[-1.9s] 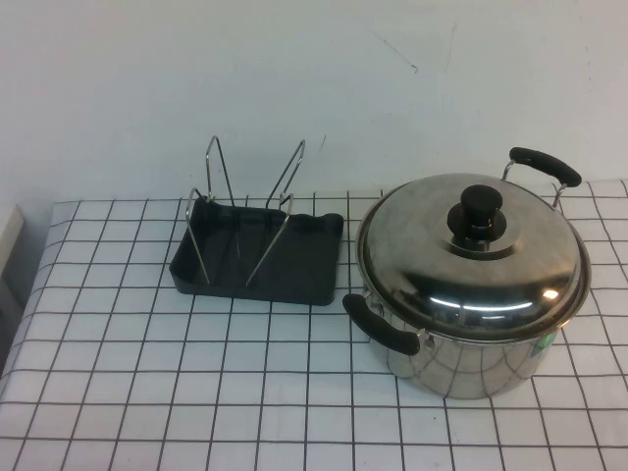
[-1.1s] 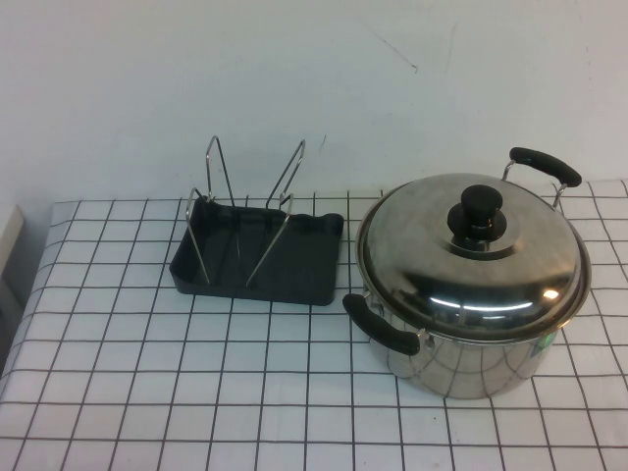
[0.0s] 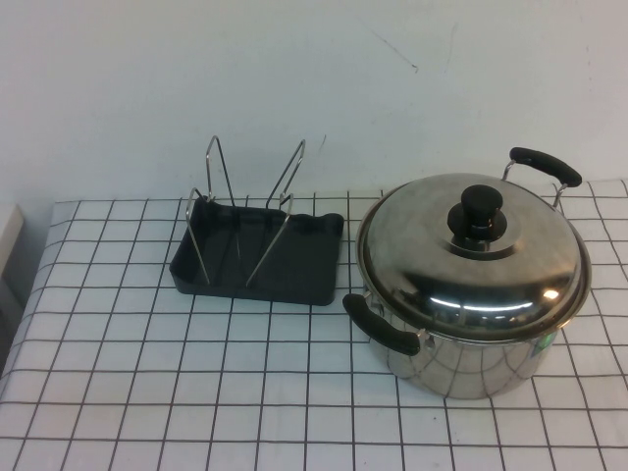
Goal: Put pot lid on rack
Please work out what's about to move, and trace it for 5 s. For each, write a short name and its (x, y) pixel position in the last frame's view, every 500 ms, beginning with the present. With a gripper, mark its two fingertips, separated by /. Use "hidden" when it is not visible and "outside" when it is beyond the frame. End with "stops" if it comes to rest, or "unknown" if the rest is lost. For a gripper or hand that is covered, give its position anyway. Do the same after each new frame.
steel pot lid with black knob: (473, 251) (473, 251) (473, 251) (473, 251) (473, 251) (473, 250) (448, 254) (325, 271) (202, 288) (101, 306) (133, 232)
left gripper: outside outside outside (31, 457)/(17, 446) (31, 457)/(16, 445) (31, 456)/(15, 444) (31, 446)/(15, 434) (32, 399)/(14, 384) (33, 352)/(13, 334) (38, 317)/(14, 296) (121, 232)/(87, 214)
right gripper: outside outside outside outside outside outside (457, 186)/(443, 227) (350, 195)/(340, 254) (243, 203)/(238, 282) (153, 214)/(152, 318) (151, 131)/(165, 277)

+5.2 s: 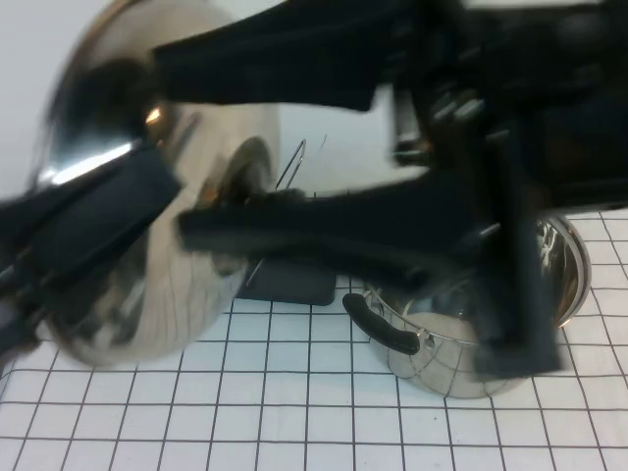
steel pot lid with black knob: (157, 179) (235, 100) (254, 142) (259, 165) (255, 175) (251, 185) stops
black tray wire lid rack: (258, 245) (258, 245) (266, 245) (269, 246) (268, 250) stops
left gripper: (171, 173)/(132, 157) (271, 49)/(240, 41) (289, 97)/(261, 87) (284, 91)/(260, 94) (264, 49)/(244, 75) (243, 8)/(228, 57) outside outside outside (50, 350)/(34, 335) (53, 404)/(43, 392)
right gripper: (157, 71)/(179, 230) (579, 231)/(553, 314) outside outside outside outside outside outside outside outside outside

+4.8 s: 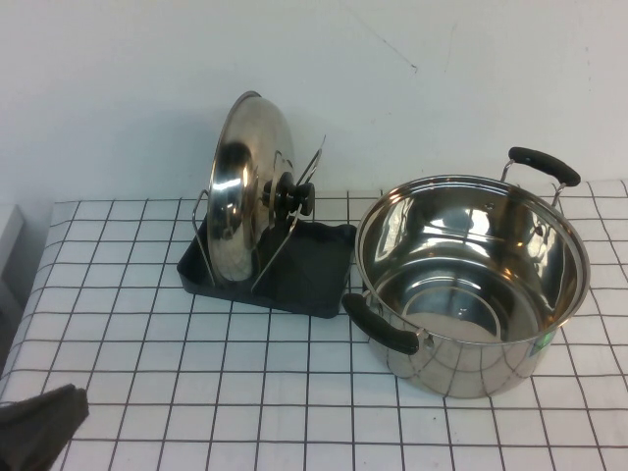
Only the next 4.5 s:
left gripper: (85, 399)/(72, 387) (4, 412)/(1, 400) outside outside outside outside outside outside outside outside

